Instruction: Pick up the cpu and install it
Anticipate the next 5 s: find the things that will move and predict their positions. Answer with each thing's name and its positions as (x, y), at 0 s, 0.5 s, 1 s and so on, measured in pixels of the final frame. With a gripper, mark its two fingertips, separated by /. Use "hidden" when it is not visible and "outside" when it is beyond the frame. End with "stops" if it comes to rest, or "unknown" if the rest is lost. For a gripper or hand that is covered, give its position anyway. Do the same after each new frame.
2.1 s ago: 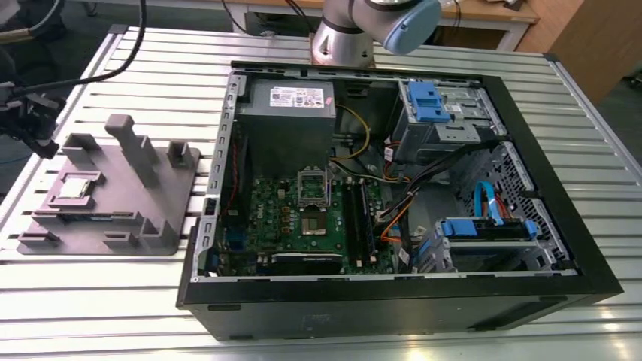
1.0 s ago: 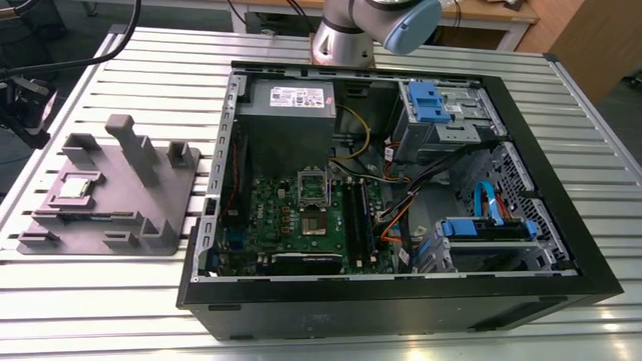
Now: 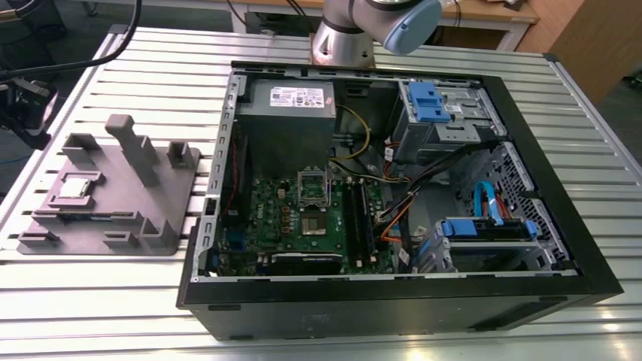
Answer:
gripper: (41, 154)/(40, 154) (44, 158)/(43, 158) (46, 160)/(45, 160) (48, 164)/(48, 164) (51, 168)/(51, 168) (52, 172)/(52, 172) (55, 175)/(54, 175) (55, 175)/(54, 175) (55, 175)/(54, 175) (62, 175)/(47, 175) (68, 175)/(39, 174)

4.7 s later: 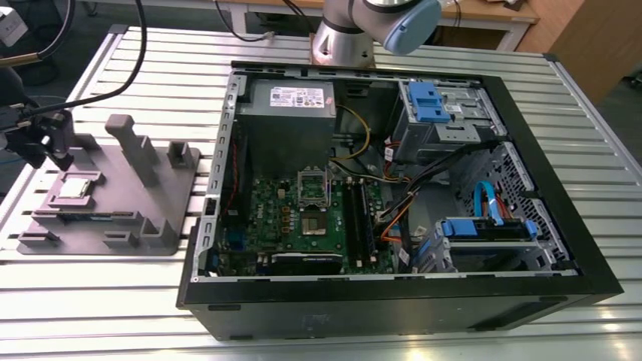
gripper: (64, 175)/(44, 175) (70, 175)/(37, 174) (73, 175)/(33, 173) (77, 178)/(37, 177) (80, 182)/(41, 180) (81, 183)/(42, 181) (84, 182)/(45, 180) stops

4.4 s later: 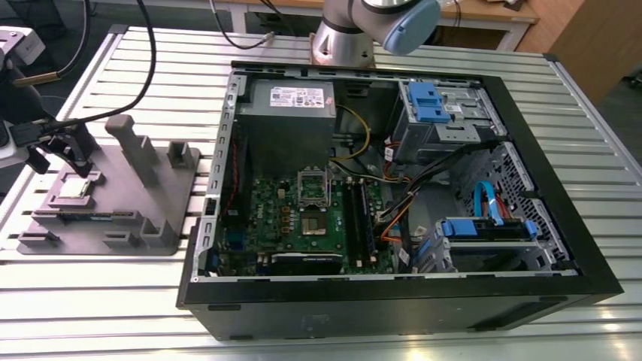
gripper: (85, 182)/(47, 180) (86, 183)/(48, 181) (89, 186)/(51, 185) (92, 189)/(54, 188) (93, 190)/(55, 191) (90, 190)/(52, 192) (92, 193)/(54, 195) (93, 195)/(56, 196) (95, 196)/(58, 198) (99, 200)/(62, 202) (98, 200)/(62, 201)

